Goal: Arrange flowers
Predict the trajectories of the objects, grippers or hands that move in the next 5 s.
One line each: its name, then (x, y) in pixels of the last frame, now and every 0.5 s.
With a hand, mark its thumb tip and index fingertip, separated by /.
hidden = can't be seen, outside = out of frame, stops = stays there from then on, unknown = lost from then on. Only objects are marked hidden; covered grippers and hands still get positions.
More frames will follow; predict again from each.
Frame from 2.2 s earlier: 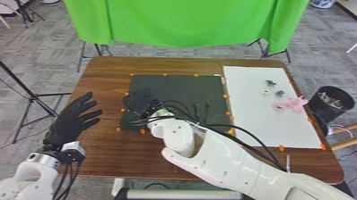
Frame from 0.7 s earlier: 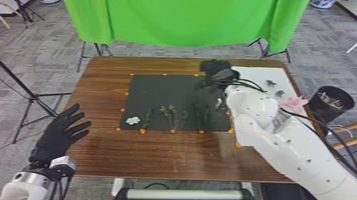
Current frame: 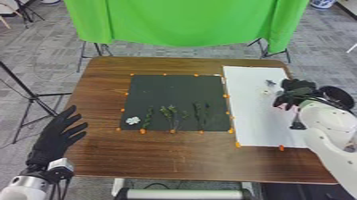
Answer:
small pink flower: (279, 106) hidden hidden hidden hidden (184, 85) (156, 93) (147, 94) (148, 94) (148, 98) (147, 104)
left hand: (85, 133)/(87, 124) (85, 134)/(87, 126) (86, 133)/(88, 125) (87, 133)/(89, 124) (90, 133)/(91, 125) (93, 133)/(94, 125) (96, 131)/(98, 123) (100, 128)/(102, 119) stops
right hand: (274, 106)/(282, 92) (274, 113)/(280, 99) (277, 112)/(279, 103) (278, 109)/(279, 104) (230, 95)/(228, 89) (185, 89)/(182, 82) (157, 97)/(153, 91) (148, 98)/(144, 91) (149, 98)/(146, 92) (150, 101)/(147, 94) (150, 104)/(146, 93)

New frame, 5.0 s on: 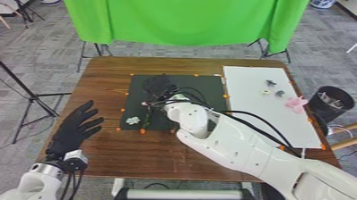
large pink lily: (296, 104) (296, 104) hidden (296, 104) (295, 105) (294, 105) (293, 105) (258, 95) (223, 85) (186, 86) (167, 96)
left hand: (102, 127)/(103, 119) (98, 131)/(100, 123) (96, 134)/(98, 126) (95, 135)/(97, 127) (95, 136)/(97, 127) (95, 136)/(97, 127) (95, 136)/(97, 127) (96, 136)/(98, 127) (96, 136)/(98, 127) (98, 135)/(99, 127) (99, 134)/(101, 126)
right hand: (150, 104)/(146, 93) (154, 93)/(156, 76) (227, 91)/(234, 74) (271, 100)/(282, 84) (283, 107)/(293, 94) (287, 109)/(294, 98) (291, 110)/(295, 102) (259, 100)/(260, 92) (227, 90)/(226, 82) (191, 91)/(189, 83) (173, 101)/(170, 92)

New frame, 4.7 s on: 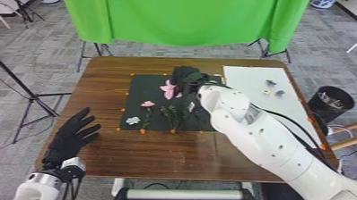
large pink lily: (170, 89) (165, 101) (163, 101) (165, 103) (168, 105) stops
right hand: (176, 94)/(173, 86) (171, 106)/(168, 97) (170, 106)/(167, 97) (172, 107)/(168, 96) (174, 104)/(172, 90) (183, 86)/(191, 69) (232, 89)/(241, 70) (258, 99)/(265, 87) (262, 99)/(265, 90) (257, 92)/(259, 85) (226, 95)/(225, 88)

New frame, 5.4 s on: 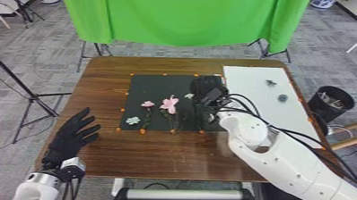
cream white daisy: (190, 96) (180, 103) (178, 103) (178, 106) (180, 106) (182, 104) (179, 104) (186, 111) stops
right hand: (195, 99)/(192, 93) (186, 106)/(182, 98) (184, 107)/(181, 100) (184, 109)/(183, 100) (185, 107)/(184, 97) (185, 104)/(185, 94) (184, 104)/(183, 95) (192, 103)/(191, 91) (226, 95)/(234, 76) (256, 94)/(268, 74) (274, 102)/(283, 87)

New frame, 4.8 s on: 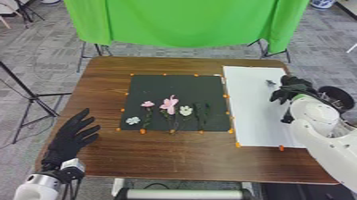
right hand: (271, 100)/(282, 84) (278, 105)/(285, 93) (276, 103)/(280, 95) (251, 97)/(253, 90) (207, 94)/(207, 86) (198, 97)/(198, 90) stops

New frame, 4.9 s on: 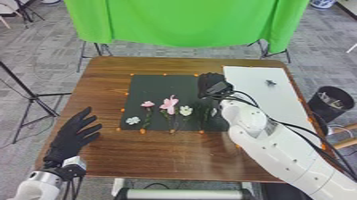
dark star-shaped flower: (271, 83) (271, 83) (271, 83) hidden hidden hidden hidden (268, 83) (242, 77) (220, 102) (215, 110)
right hand: (200, 97)/(199, 89) (199, 97)/(200, 87) (198, 97)/(201, 85) (219, 92)/(225, 74) (242, 87)/(249, 65) (251, 87)/(257, 70) (261, 88)/(264, 76) (266, 87)/(267, 79) (242, 82)/(242, 74) (223, 105)/(221, 98) (218, 112)/(217, 105)

